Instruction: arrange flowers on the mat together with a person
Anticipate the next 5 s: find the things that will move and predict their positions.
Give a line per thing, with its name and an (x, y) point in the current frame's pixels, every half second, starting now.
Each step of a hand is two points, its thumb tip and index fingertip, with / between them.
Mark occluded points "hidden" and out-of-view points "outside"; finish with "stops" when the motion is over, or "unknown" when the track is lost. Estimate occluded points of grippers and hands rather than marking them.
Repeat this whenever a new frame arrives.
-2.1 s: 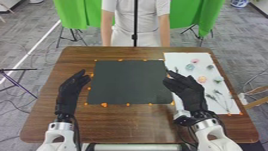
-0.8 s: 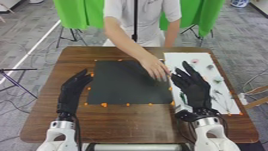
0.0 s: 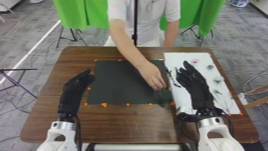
green leafy sprig: (165, 91) (129, 83) (108, 88) (105, 92) stops
branched sprig with yellow-green buds: (221, 100) (221, 100) (221, 100) (221, 100) (221, 100) (221, 100) (221, 100) (221, 100) (221, 100) (221, 100) (215, 92)
left black-gloved robot hand: (94, 78)/(89, 70) (93, 78)/(88, 70) (92, 77)/(86, 69) (90, 76)/(84, 68) (86, 76)/(81, 68) (82, 78)/(77, 69) (81, 79)/(76, 71) (81, 79)/(76, 71) (82, 80)/(77, 71) stops
right black-gloved robot hand: (177, 78)/(185, 62) (177, 77)/(185, 61) (176, 77)/(185, 61) (175, 77)/(184, 61) (175, 77)/(183, 62) (181, 77)/(185, 62) (202, 78)/(203, 66) (232, 85)/(237, 79) (219, 95)/(232, 89) (219, 99)/(229, 94) (215, 92)/(224, 90)
human hand on the left: (160, 89)/(165, 88) (131, 78)/(126, 80) (113, 87)/(103, 89) (110, 89)/(101, 92) (112, 71)/(103, 77) (108, 59)/(103, 65) outside outside outside outside outside

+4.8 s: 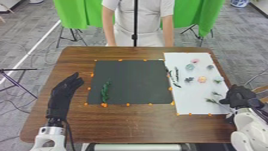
branched sprig with yellow-green buds: (220, 102) (206, 77) (159, 69) (144, 81) (134, 89) (131, 92) (131, 92) (130, 92) stops
left black-gloved robot hand: (83, 81)/(77, 73) (83, 81)/(78, 73) (85, 81)/(80, 73) (85, 82)/(81, 73) (85, 82)/(81, 73) (86, 82)/(82, 73) stops
right black-gloved robot hand: (219, 102)/(227, 96) (209, 78)/(218, 79) (159, 71)/(167, 74) (143, 82)/(151, 82) (132, 87)/(141, 85) (127, 83)/(138, 82) (138, 82)/(143, 83) (136, 90)/(140, 95) (132, 94)/(135, 99) (132, 89)/(135, 97) (168, 80)/(170, 70)

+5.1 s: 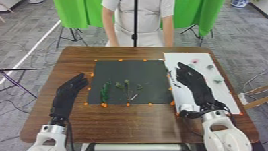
dark forked sprig: (173, 77) (173, 77) (164, 83) (152, 89) (148, 91) stops
right black-gloved robot hand: (177, 78)/(179, 63) (177, 80)/(186, 65) (176, 83)/(184, 68) (175, 85)/(182, 72) (175, 85)/(180, 72) (174, 86)/(180, 72) (171, 83)/(176, 71) (188, 73)/(192, 63) (185, 78)/(189, 70) (184, 83)/(188, 76) (187, 83)/(189, 79)
human hand on the left: outside (163, 33)/(162, 39) (158, 61)/(156, 64) (151, 84)/(148, 86) (148, 89)/(145, 91) (171, 62)/(167, 65) (138, 43)/(134, 47) outside outside outside outside

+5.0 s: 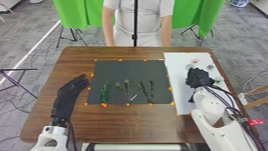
left black-gloved robot hand: (88, 83)/(85, 75) (82, 83)/(78, 74) (59, 85)/(51, 76) (62, 80)/(53, 70) (64, 80)/(56, 71) (66, 81)/(59, 72) (68, 82)/(61, 74) (70, 82)/(64, 74) (73, 82)/(68, 75) (75, 82)/(69, 75) (76, 82)/(70, 75)
right black-gloved robot hand: (187, 83)/(189, 79) (180, 76)/(184, 76) (111, 52)/(111, 47) (82, 82)/(78, 72) (87, 85)/(81, 72) (94, 87)/(88, 75) (106, 85)/(100, 71) (152, 65)/(153, 48) (199, 45)/(206, 26) (204, 52)/(213, 34) (200, 65)/(210, 50)
human hand on the left: outside outside outside outside outside outside outside outside (128, 45)/(124, 49) (137, 54)/(132, 56) (148, 64)/(143, 66)

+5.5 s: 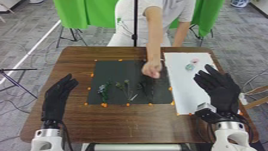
peach flower: (156, 75) (112, 73) (108, 75) (112, 75) stops
pale blue flower with green base: hidden hidden hidden hidden (218, 80) (218, 80) (218, 80) hidden hidden (184, 42) (138, 58)
right black-gloved robot hand: (195, 78)/(206, 65) (195, 78)/(206, 66) (194, 78)/(206, 66) (196, 78)/(207, 65) (207, 77)/(214, 61) (218, 67)/(222, 56) (217, 77)/(223, 68) (215, 83)/(220, 75) (214, 83)/(216, 78) (189, 52)/(190, 45) (138, 59)/(137, 52)
human hand on the left: (159, 74)/(155, 76) (113, 71)/(109, 73) (122, 68)/(112, 66) (173, 47)/(165, 50) outside outside outside outside outside outside outside

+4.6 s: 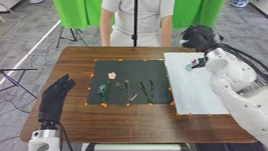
pale blue flower with green base: (184, 42) (127, 62) (116, 73) (119, 78) (120, 80) (121, 82) (122, 78) stops
round teal flower: (190, 67) (190, 67) (190, 67) (190, 67) (190, 67) (190, 67) hidden (190, 67) (190, 67) (190, 67) (179, 66)
left black-gloved robot hand: (74, 83)/(68, 75) (77, 82)/(70, 74) (78, 81)/(71, 73) (78, 81)/(72, 73) (78, 81)/(72, 73) (78, 81)/(72, 73) (78, 81)/(72, 73) (79, 82)/(72, 73) stops
right black-gloved robot hand: (183, 44)/(184, 37) (127, 63)/(125, 56) (116, 75)/(113, 67) (118, 78)/(115, 70) (118, 79)/(116, 69) (119, 80)/(116, 69) (134, 29)/(134, 20) (188, 54)/(204, 36) (179, 83)/(191, 66) (176, 82)/(189, 66) (177, 81)/(191, 65)
human hand on the left: outside outside outside outside outside outside outside outside (113, 37)/(109, 43) (170, 57)/(173, 56) (177, 65)/(180, 64)

